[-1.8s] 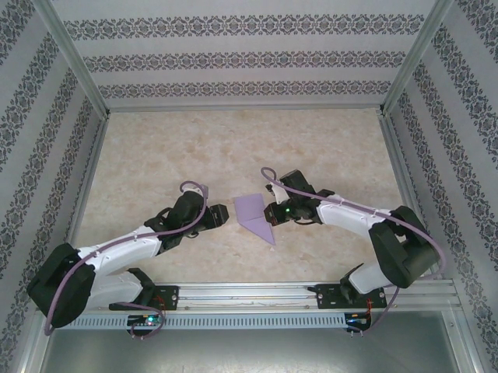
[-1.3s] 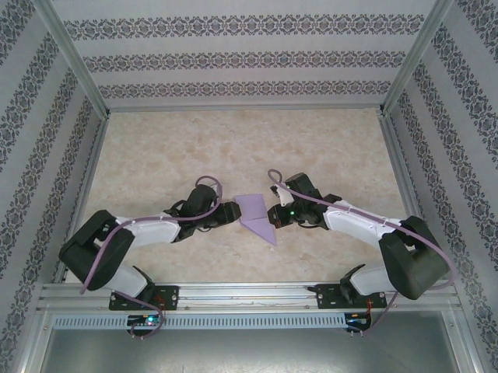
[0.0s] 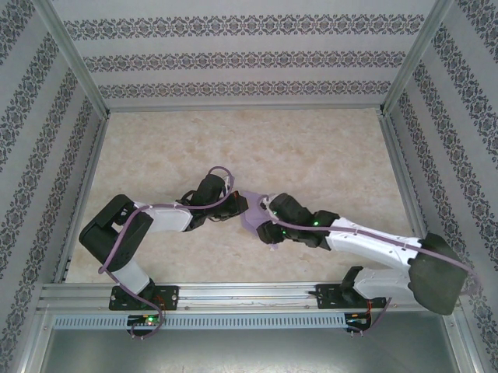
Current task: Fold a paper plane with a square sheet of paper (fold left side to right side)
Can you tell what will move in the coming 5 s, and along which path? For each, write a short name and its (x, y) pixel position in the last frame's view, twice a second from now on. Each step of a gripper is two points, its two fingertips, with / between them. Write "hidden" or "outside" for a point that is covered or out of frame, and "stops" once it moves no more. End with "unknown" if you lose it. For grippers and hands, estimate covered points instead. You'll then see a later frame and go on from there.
robot's left gripper: (248, 205)/(248, 205) (247, 206)/(249, 205) (248, 205)/(250, 204) (248, 204)/(250, 203) (247, 202)/(251, 200) (226, 199)/(231, 196) (219, 211)/(225, 208) (229, 221)/(236, 219) (243, 221)/(250, 218) (248, 217)/(255, 215) (245, 217)/(253, 215)
robot's right gripper: (261, 230)/(272, 225) (262, 236)/(274, 229) (259, 237)/(271, 229) (262, 235)/(270, 230) (264, 235)/(269, 232) (265, 233)/(265, 233) (263, 234)/(263, 234) stops

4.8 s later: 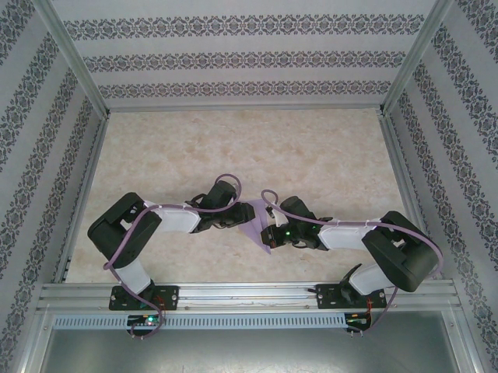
robot's left gripper: (246, 218)/(253, 215) (246, 217)/(253, 214) (246, 217)/(253, 214) (246, 217)/(253, 214) (246, 217)/(253, 214) (246, 217)/(253, 214) (246, 217)/(253, 214) (246, 217)/(253, 214) (245, 216)/(254, 214) (249, 212)/(252, 211) (260, 214)/(261, 213)
robot's right gripper: (261, 238)/(261, 238) (259, 232)/(264, 231) (259, 225)/(265, 226) (257, 225)/(261, 226) (260, 225)/(260, 225) (262, 225)/(262, 225) stops

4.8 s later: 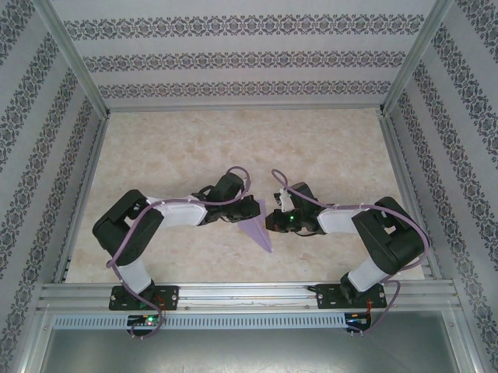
robot's right gripper: (265, 227)/(265, 227) (265, 227)/(265, 227) (265, 227)/(265, 227) (264, 226)/(265, 226) (264, 222)/(269, 223) (267, 226)/(267, 226) (263, 239)/(263, 239) (264, 245)/(264, 245) stops

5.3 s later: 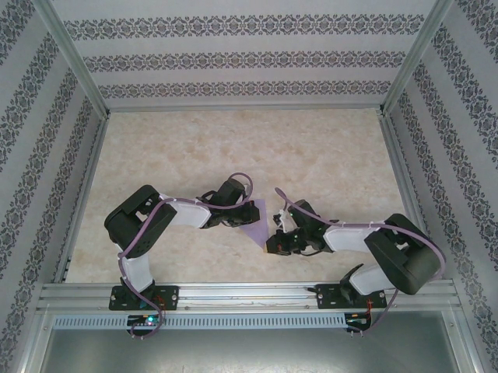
robot's left gripper: (258, 217)/(259, 217) (258, 217)/(259, 217) (258, 217)/(259, 217) (258, 217)/(259, 217) (256, 208)/(257, 208) (257, 219)/(257, 219) (257, 218)/(258, 218) (252, 213)/(253, 213) (241, 200)/(242, 200) (229, 189)/(230, 189) (252, 208)/(253, 207)
robot's right gripper: (265, 251)/(265, 251) (266, 242)/(266, 242) (262, 234)/(262, 234) stops

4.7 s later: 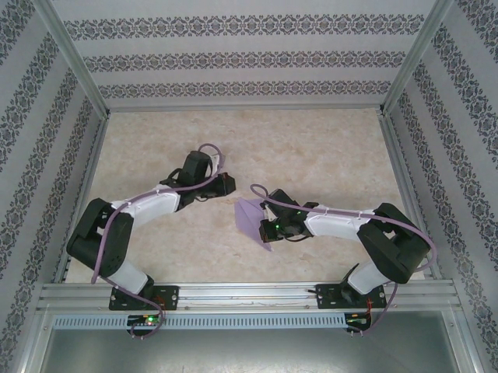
robot's left gripper: (235, 186)/(236, 186) (252, 212)/(253, 212) stops
robot's right gripper: (264, 235)/(264, 235) (264, 235)/(264, 235) (267, 233)/(267, 233) (261, 223)/(261, 223) (255, 227)/(255, 227) (253, 226)/(253, 226) (256, 231)/(256, 231) (260, 236)/(260, 236) (263, 240)/(263, 240) (267, 245)/(267, 245) (276, 253)/(276, 253)

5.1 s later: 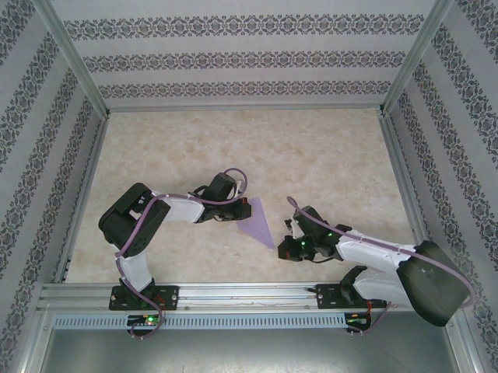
robot's left gripper: (250, 213)/(250, 213) (250, 213)/(250, 213) (249, 212)/(249, 212) (258, 214)/(258, 214) (259, 222)/(259, 222) (250, 213)/(250, 213) (238, 203)/(238, 203) (224, 183)/(225, 183) (224, 205)/(228, 205) (230, 211)/(235, 210) (231, 210)/(235, 209)
robot's right gripper: (278, 255)/(278, 255) (267, 234)/(267, 234) (265, 238)/(265, 238) (264, 238)/(264, 238) (265, 239)/(265, 239) (265, 239)/(265, 239) (265, 239)/(265, 239) (268, 240)/(268, 240) (267, 218)/(279, 218) (266, 225)/(275, 224) (261, 223)/(265, 222)

